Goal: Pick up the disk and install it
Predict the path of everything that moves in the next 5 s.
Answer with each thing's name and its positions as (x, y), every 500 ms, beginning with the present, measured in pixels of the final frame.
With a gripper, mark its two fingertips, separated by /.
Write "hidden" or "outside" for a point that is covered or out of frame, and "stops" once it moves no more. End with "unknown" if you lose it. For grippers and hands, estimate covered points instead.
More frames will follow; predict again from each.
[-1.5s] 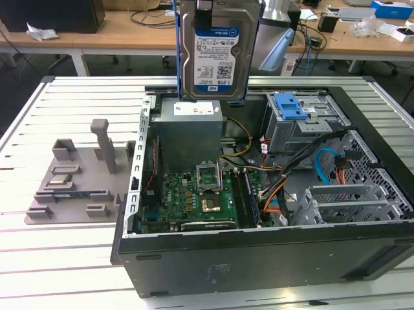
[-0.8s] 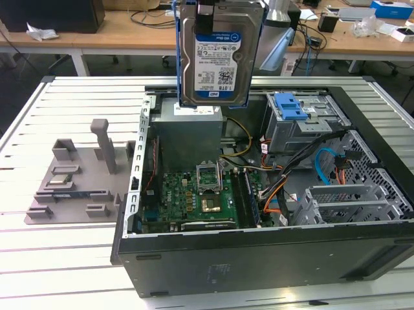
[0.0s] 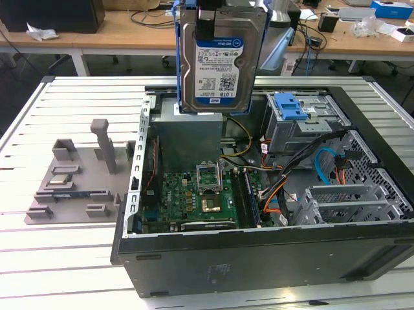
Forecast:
hard disk in blue caddy: (221, 59) (222, 63) (223, 67) (224, 72) (225, 76) (226, 81) (227, 85) (228, 90) (229, 94) (231, 101) (232, 106)
gripper: (202, 29)/(202, 38) (202, 32)/(203, 41) (203, 36)/(204, 46) (204, 41)/(205, 52) (204, 45)/(205, 56) (205, 48)/(206, 60) (205, 52)/(207, 65) (206, 56)/(207, 68) (207, 60)/(208, 73) (208, 66)/(209, 81) (208, 71)/(210, 86)

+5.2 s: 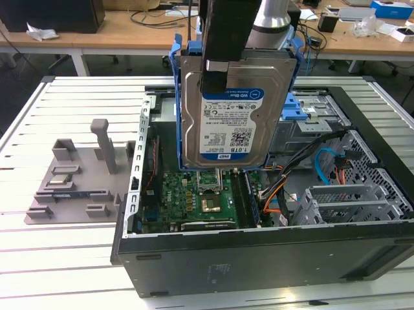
hard disk in blue caddy: (233, 108) (248, 109) (264, 110) (286, 111) (307, 111) (325, 112) (353, 114) (373, 116) (387, 122) (397, 127) (399, 131)
gripper: (209, 72)/(210, 88) (215, 74)/(217, 90) (239, 75)/(243, 91) (264, 76)/(269, 92) (285, 77)/(293, 92) (308, 78)/(317, 94) (337, 79)/(348, 95) (358, 82)/(370, 97) (377, 88)/(390, 103) (382, 97)/(395, 112) (385, 98)/(398, 113)

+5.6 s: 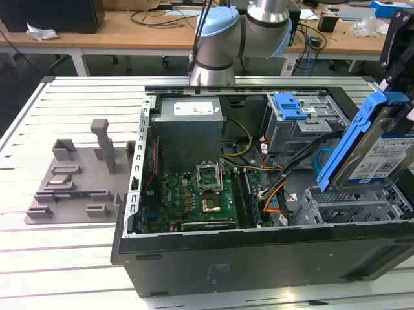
hard disk in blue caddy: (394, 144) (388, 152) (384, 158) (382, 160) (381, 162) (379, 164) (377, 166) (375, 168) (374, 170) (374, 170) (368, 177)
gripper: (384, 103)/(398, 118) (374, 120)/(386, 136) (367, 130)/(379, 146) (365, 134)/(377, 149) (365, 135)/(376, 150) (364, 136)/(375, 152) (362, 139)/(373, 154) (360, 143)/(370, 158) stops

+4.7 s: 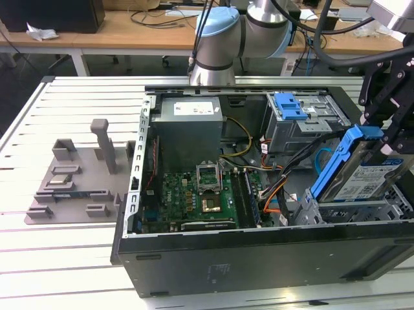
hard disk in blue caddy: (374, 170) (363, 182) (352, 195) (340, 207) stops
gripper: (359, 144)/(369, 159) (359, 144)/(369, 159) (357, 140)/(372, 163) (357, 140)/(372, 163) (360, 147)/(367, 157) (363, 152)/(364, 152) (363, 152)/(364, 152) (367, 152)/(367, 152) (374, 150)/(374, 150) (379, 148)/(380, 148) (383, 147)/(383, 148)

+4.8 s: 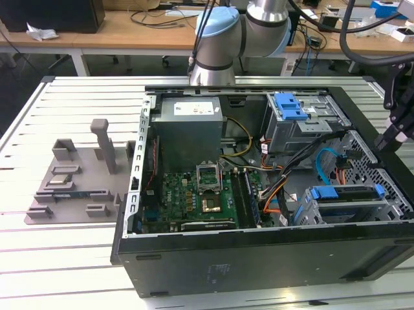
gripper: (383, 148)/(383, 148) (383, 147)/(383, 148) (383, 147)/(384, 148) (383, 147)/(384, 148) (381, 144)/(386, 152) (378, 140)/(389, 155) (373, 136)/(384, 150) (370, 135)/(380, 149) (368, 136)/(378, 150) (366, 139)/(376, 152) (365, 141)/(374, 154)

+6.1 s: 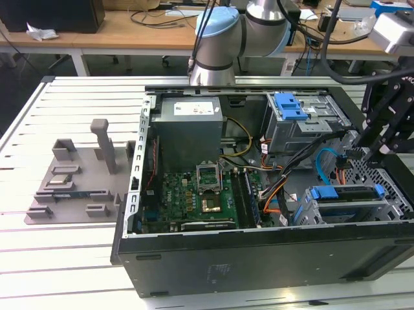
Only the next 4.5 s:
gripper: (361, 145)/(370, 159) (360, 147)/(369, 161) (358, 149)/(367, 163) (355, 154)/(364, 167) (354, 151)/(362, 164) (351, 143)/(359, 155) (349, 145)/(357, 156) (349, 147)/(356, 159) (349, 148)/(356, 159) (352, 152)/(354, 156)

